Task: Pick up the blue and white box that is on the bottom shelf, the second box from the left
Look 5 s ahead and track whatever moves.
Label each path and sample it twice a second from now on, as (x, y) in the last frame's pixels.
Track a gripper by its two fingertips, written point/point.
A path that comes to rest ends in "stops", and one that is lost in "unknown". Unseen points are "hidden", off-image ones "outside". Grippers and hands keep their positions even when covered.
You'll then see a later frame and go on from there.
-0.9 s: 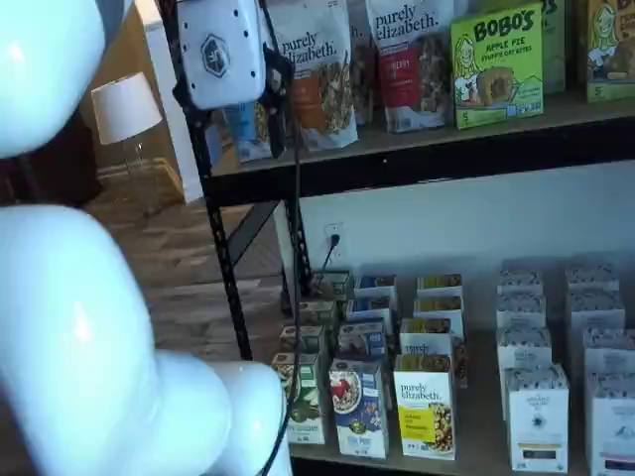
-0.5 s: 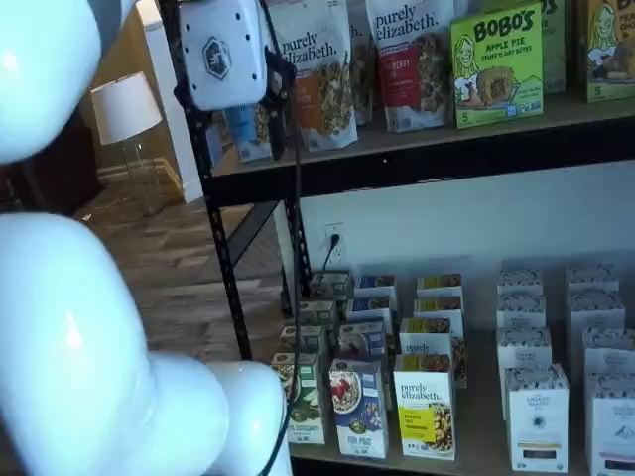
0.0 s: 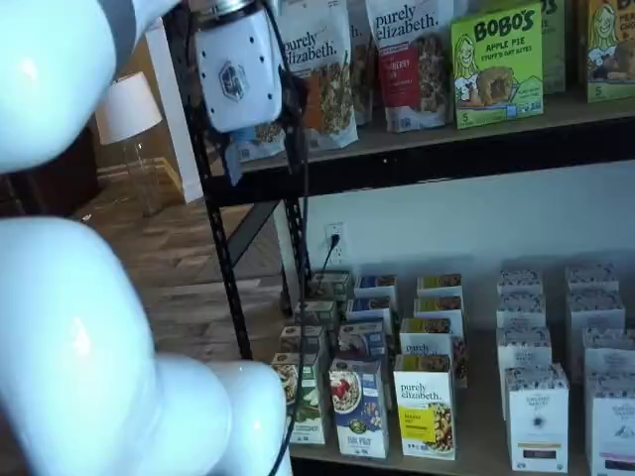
gripper: (237, 175)/(293, 165) (249, 206)/(303, 201) (254, 239)/(305, 236) (268, 279)/(316, 276) (279, 307)/(324, 304) (289, 322)/(334, 320) (294, 329)/(337, 328) (300, 348)/(342, 347) (301, 359)/(342, 360) (306, 365)/(346, 365) (310, 366)/(349, 364)

